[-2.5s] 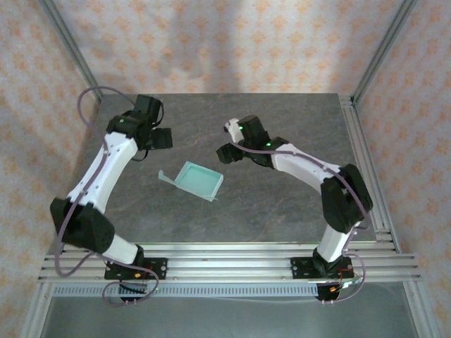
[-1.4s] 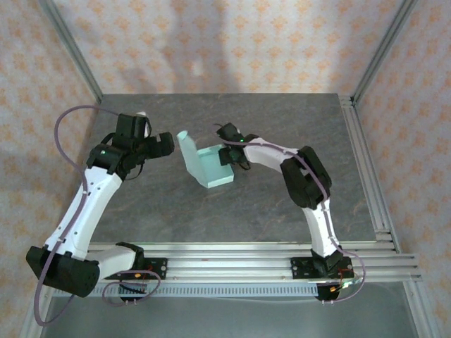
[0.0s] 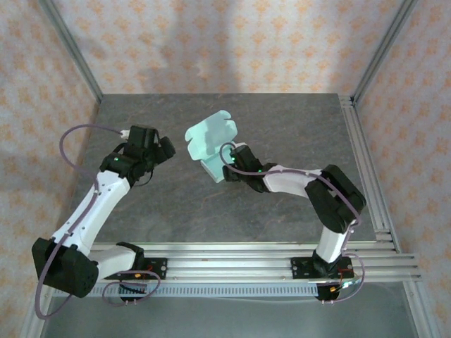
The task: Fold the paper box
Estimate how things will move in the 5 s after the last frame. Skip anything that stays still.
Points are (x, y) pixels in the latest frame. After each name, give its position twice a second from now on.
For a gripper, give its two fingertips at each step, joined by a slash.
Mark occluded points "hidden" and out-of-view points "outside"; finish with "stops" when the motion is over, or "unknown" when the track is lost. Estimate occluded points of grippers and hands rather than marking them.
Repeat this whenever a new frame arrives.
mint green paper box: (215, 146) (217, 146) (220, 146) (220, 145) (221, 143) (221, 142) (224, 142) (233, 145) (242, 150) stops
robot's left gripper: (144, 159)/(167, 147) (177, 164)/(198, 157) (181, 166)/(201, 159) (177, 168)/(198, 162) (177, 168)/(198, 162) (159, 173)/(178, 164) (155, 173)/(174, 163) (156, 168)/(177, 158) (165, 155)/(188, 148) (196, 125)/(217, 130) (213, 132)/(221, 138)
robot's right gripper: (228, 170)/(242, 166) (236, 161)/(251, 158) (239, 150)/(247, 147) (240, 154)/(243, 153) (242, 152)/(243, 152) (243, 152)/(243, 152) (245, 150)/(246, 150) (254, 157)/(257, 157) (257, 151)/(271, 150) (261, 146)/(277, 145) (264, 150)/(281, 148)

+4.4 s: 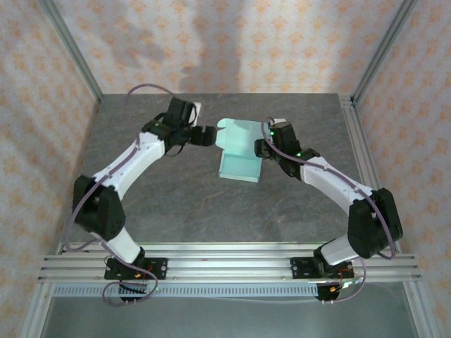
mint green paper box: (242, 150) (242, 150) (243, 154) (245, 158) (243, 162) (242, 167) stops
robot's left gripper: (188, 132)/(211, 135) (210, 128)/(219, 135) (221, 140)/(222, 142) (218, 149)/(218, 149) (217, 154)/(217, 154) (215, 156)/(215, 156) (215, 156)/(215, 156) (214, 156)/(215, 156) (216, 151)/(217, 155) (219, 149)/(220, 153) (217, 145)/(220, 153)
robot's right gripper: (260, 145)/(276, 144) (264, 150)/(280, 148) (265, 151)/(281, 149) (272, 148)/(289, 146) (264, 153)/(278, 143) (264, 161)/(267, 158) (266, 162)/(269, 158) stops

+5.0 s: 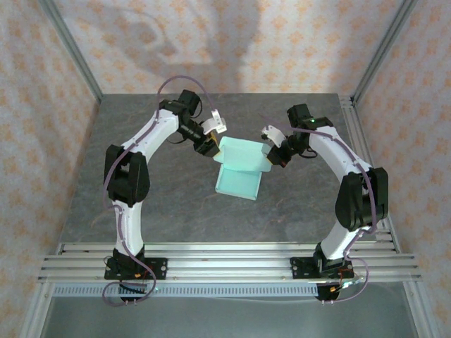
mint green paper box: (241, 168) (240, 169) (240, 169) (240, 168) (240, 168) (240, 169) (241, 166) (241, 162) (245, 158) (253, 154) (260, 149)
robot's left gripper: (217, 144)/(220, 153) (213, 142)/(218, 158) (220, 143)/(223, 154) (218, 149)/(220, 155) (219, 146)/(220, 150) (218, 148)/(219, 152) (218, 150)/(219, 152) (219, 150)/(219, 150) (228, 138)/(228, 139) (237, 130)/(237, 130) (244, 137)/(245, 137)
robot's right gripper: (268, 160)/(268, 160) (268, 160)/(268, 160) (268, 160)/(268, 160) (268, 161)/(268, 160) (268, 161)/(268, 161) (268, 161)/(268, 161) (268, 161)/(268, 161) (267, 159)/(267, 159) (273, 143)/(273, 143) (278, 139)/(278, 139) (284, 144)/(284, 144)

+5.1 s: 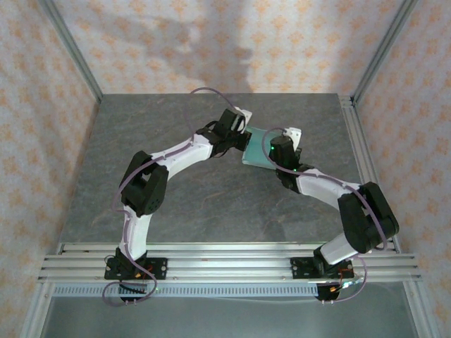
mint green paper box: (261, 149) (261, 150) (261, 151) (261, 151) (261, 150) (261, 149) (259, 150) (257, 150) (251, 152) (240, 156) (230, 160)
robot's left gripper: (245, 136)/(245, 136) (246, 139)/(246, 139) (246, 140)/(247, 140) (245, 140)/(245, 140) (242, 147)/(243, 147) (237, 152)/(238, 153) (234, 149)/(234, 149) (231, 150)/(237, 151) (206, 153)/(229, 156) (196, 154)/(212, 149) (206, 160)/(211, 158)
robot's right gripper: (284, 144)/(284, 144) (284, 150)/(284, 150) (283, 150)/(283, 150) (282, 150)/(282, 150) (282, 151)/(282, 151) (269, 154)/(283, 156) (270, 143)/(293, 144) (272, 137)/(289, 146) (262, 146)/(273, 152) (243, 153)/(252, 154) (242, 155)/(249, 157)

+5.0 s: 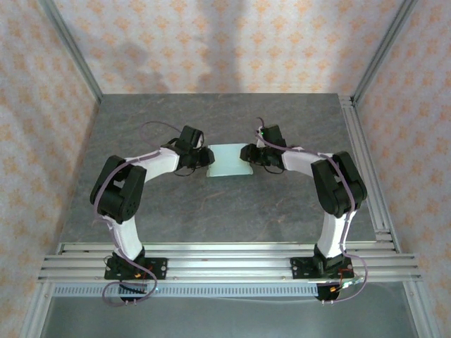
mint green paper box: (230, 160) (230, 160) (232, 161) (231, 161) (230, 158) (228, 153) (228, 151) (228, 149) (231, 141) (234, 131) (233, 131)
robot's left gripper: (206, 160)/(211, 159) (207, 159)/(212, 158) (202, 164)/(215, 159) (204, 161)/(212, 158) (208, 159)/(210, 158) (208, 157)/(209, 157) (203, 158)/(209, 155) (202, 158)/(210, 155) (190, 148)/(212, 151) (199, 140)/(218, 160) (206, 135)/(219, 153)
robot's right gripper: (242, 155)/(249, 157) (242, 157)/(253, 160) (245, 154)/(257, 160) (245, 154)/(257, 160) (245, 154)/(257, 160) (240, 152)/(247, 159) (239, 148)/(244, 155) (239, 145)/(243, 150) (243, 136)/(246, 141) (250, 126)/(253, 131) (250, 125)/(252, 131)

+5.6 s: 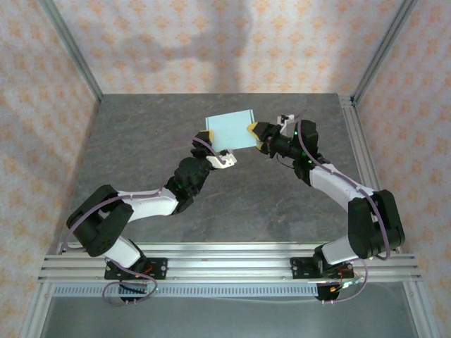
mint green paper box: (232, 131) (231, 131) (224, 132) (218, 153) (214, 175) (214, 184) stops
robot's left gripper: (212, 131)/(220, 143) (213, 134)/(218, 142) (205, 137)/(211, 145) (199, 160)/(206, 168) (195, 180)/(202, 188) (197, 189)/(203, 196) stops
robot's right gripper: (249, 129)/(250, 136) (249, 129)/(250, 136) (253, 123)/(257, 136) (262, 145)/(277, 145) (252, 164)/(265, 154) (238, 172)/(243, 163) (231, 167)/(232, 164) (230, 167)/(230, 167) (229, 168)/(230, 166) (228, 169)/(236, 158) (230, 166)/(232, 163)

